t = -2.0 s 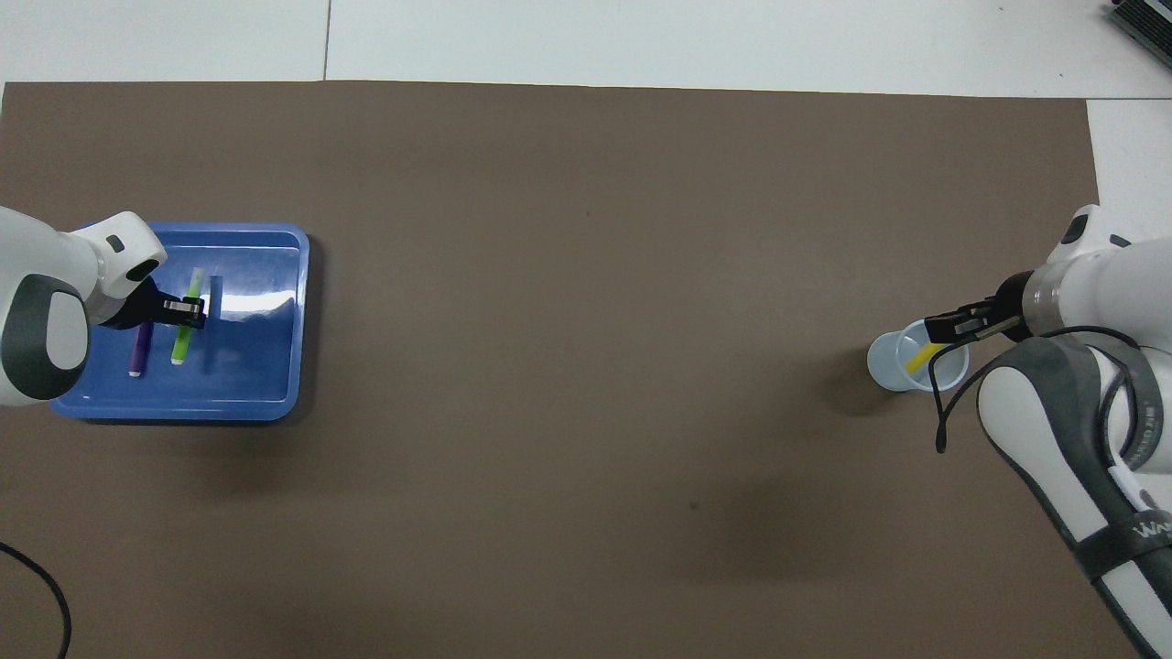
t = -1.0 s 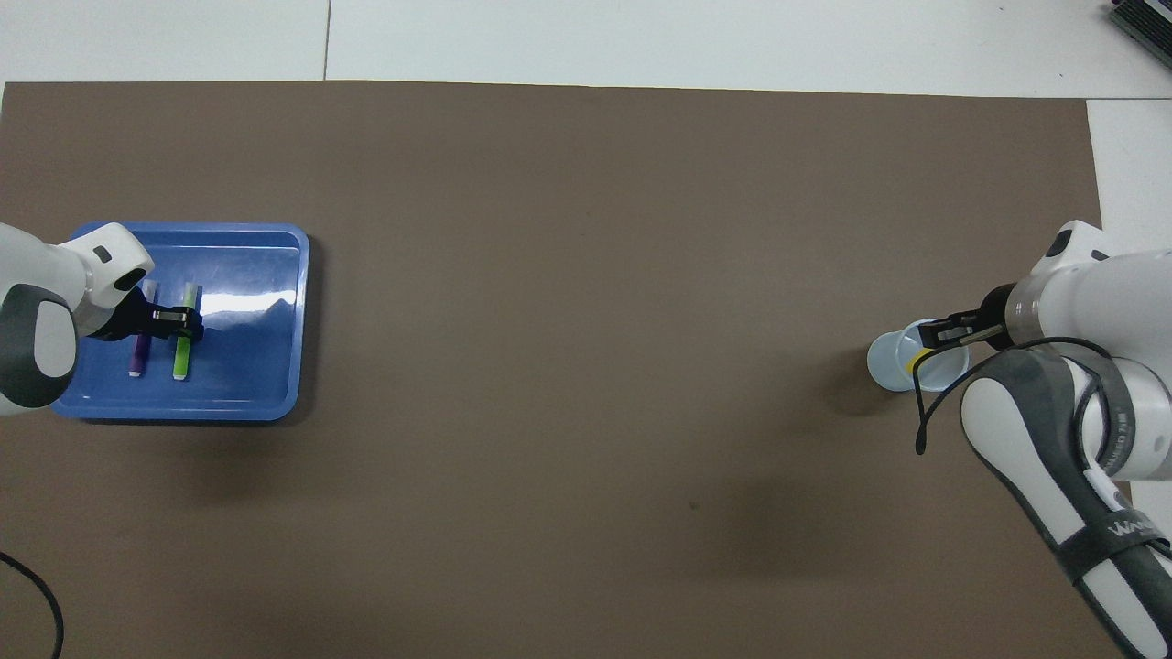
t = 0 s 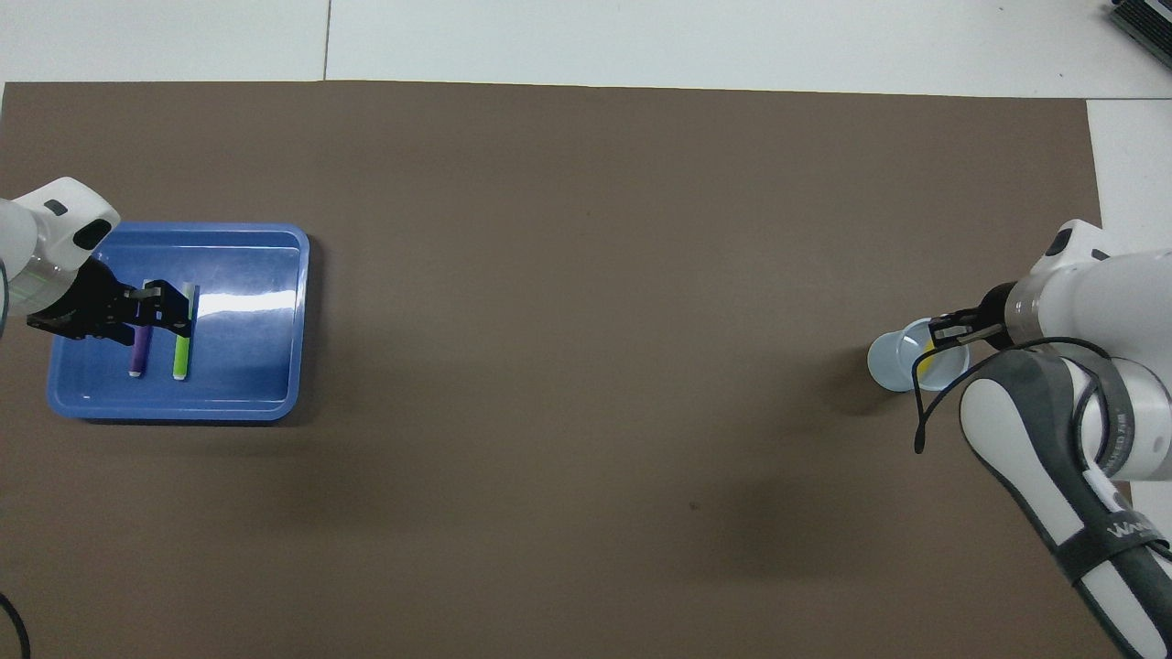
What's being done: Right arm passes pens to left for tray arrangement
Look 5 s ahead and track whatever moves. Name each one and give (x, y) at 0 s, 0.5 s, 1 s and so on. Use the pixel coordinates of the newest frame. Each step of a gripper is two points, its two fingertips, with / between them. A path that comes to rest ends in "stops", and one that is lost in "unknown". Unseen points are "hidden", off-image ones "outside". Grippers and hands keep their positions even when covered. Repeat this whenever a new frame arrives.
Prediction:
yellow pen: (925, 357) (928, 357) (930, 355) (968, 356) (995, 364) (969, 375) (872, 377) (777, 379) (714, 375) (701, 376) (688, 377)
robot's left gripper: (179, 325)/(124, 333) (240, 329)/(174, 365) (409, 365)/(341, 428) (476, 390)/(412, 473) (460, 402)/(405, 487) (452, 383)/(410, 474) (444, 366)/(417, 459) (446, 344)/(439, 440) (537, 350)/(558, 449) (603, 328)/(643, 422) (635, 337)/(678, 422)
robot's right gripper: (950, 322)/(936, 326) (950, 325)/(937, 329) (973, 328)/(959, 332) (996, 332)/(981, 337) (1046, 340)/(1029, 344) (1030, 354)/(1013, 356) (939, 358)/(926, 356) (844, 363)/(832, 357) (758, 367)/(748, 358) (741, 370)/(733, 358) (739, 370)/(731, 358)

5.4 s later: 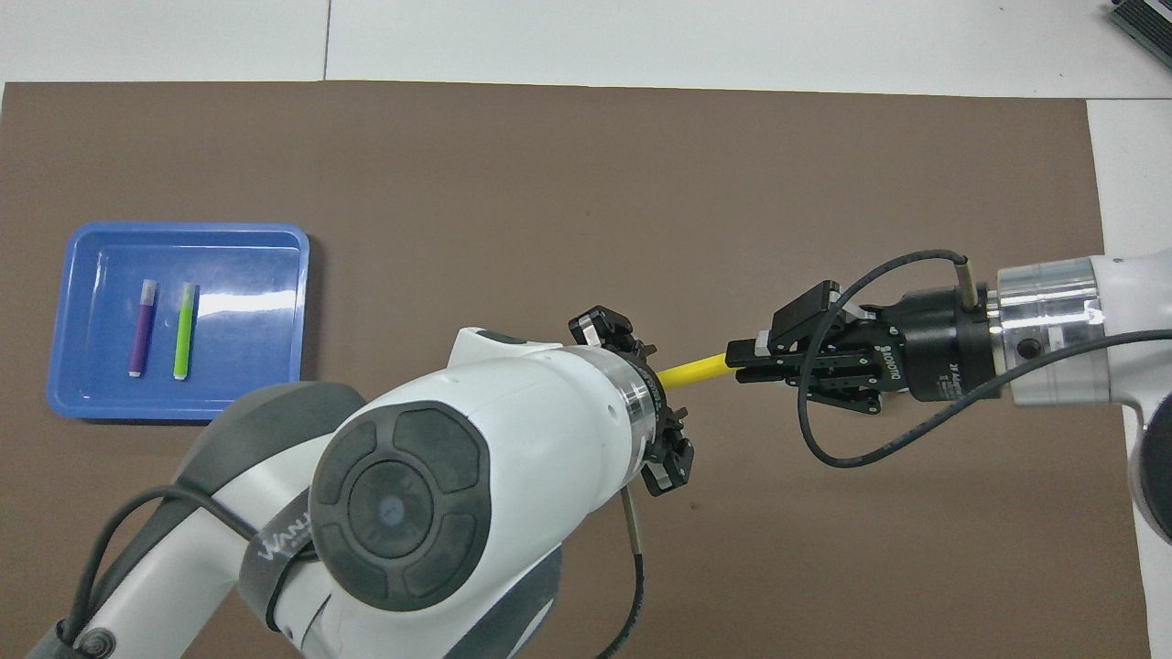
yellow pen: (678, 377) (681, 386) (679, 388) (680, 402) (663, 417) (577, 398) (458, 391) (300, 381) (197, 370) (187, 350) (204, 330)
robot's left gripper: (645, 351)/(675, 409) (662, 381)/(669, 398) (658, 382)/(666, 399) (662, 392)/(669, 410) (650, 410)/(652, 427) (564, 379)/(560, 395) (428, 371)/(419, 384) (278, 359)/(265, 368) (204, 346)/(190, 348) (202, 328)/(188, 329) (210, 309)/(197, 311)
robot's right gripper: (738, 370)/(730, 358) (738, 371)/(730, 359) (736, 374)/(727, 362) (754, 388)/(723, 345) (767, 395)/(726, 337) (824, 388)/(766, 358) (946, 350)/(867, 347) (1006, 325)/(918, 329) (1034, 317)/(943, 321) (1084, 297)/(988, 298) (1115, 285)/(1020, 281)

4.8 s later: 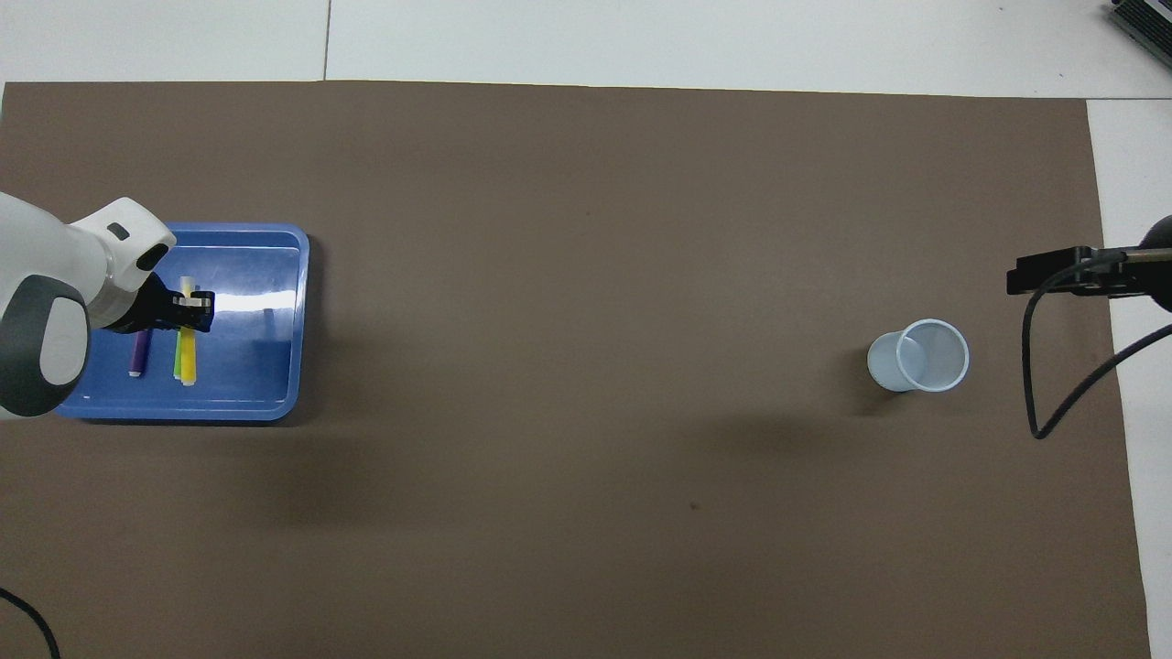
yellow pen: (189, 335) (228, 323) (245, 326) (253, 330) stops
robot's left gripper: (199, 320)/(185, 321) (236, 309)/(224, 311) (253, 312)/(241, 314) (258, 319)/(242, 322) (269, 316)/(228, 323) (244, 302)/(187, 313) (195, 315)/(110, 329) (119, 357)/(10, 376) (71, 322)/outside (108, 295)/(4, 314) (91, 313)/outside
robot's right gripper: (1106, 287)/(1011, 285) (1120, 285)/(1024, 282) (1133, 284)/(1037, 279) (1152, 284)/(1052, 278) (1145, 283)/(1046, 278) (1135, 281)/(1036, 278) (1136, 279)/(1036, 276) (1138, 278)/(1038, 275) (1139, 278)/(1039, 275) stops

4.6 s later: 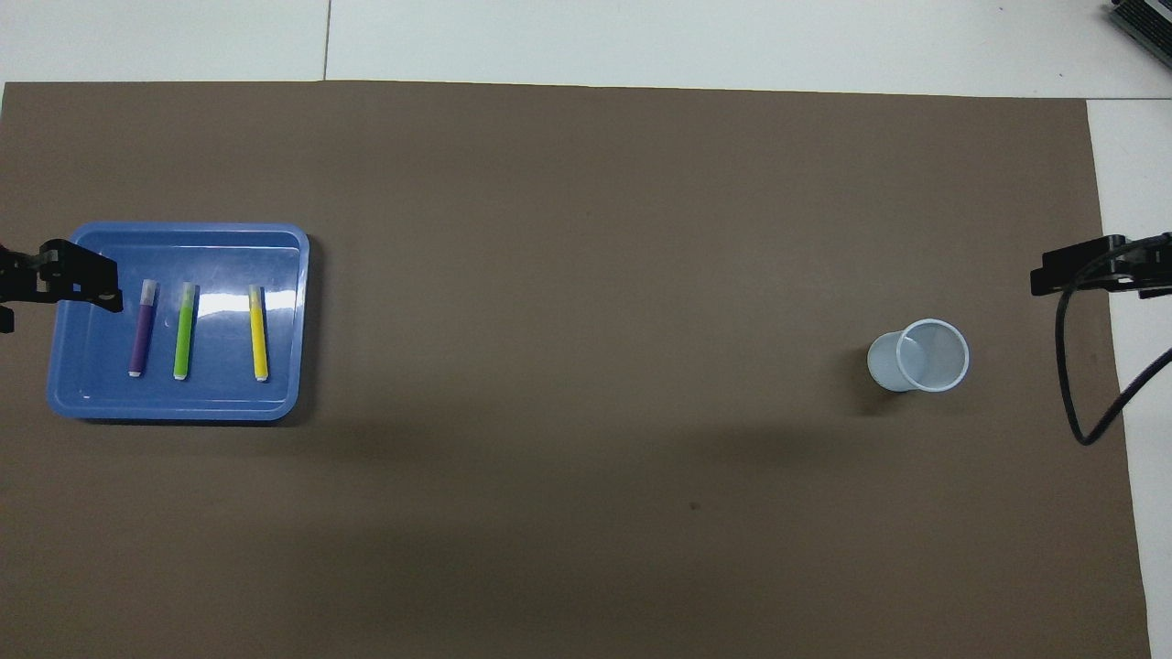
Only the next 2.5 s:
robot's left gripper: (105, 297)/(1, 316) (89, 316)/outside (78, 321)/outside (66, 326)/outside (66, 326)/outside (70, 308)/outside

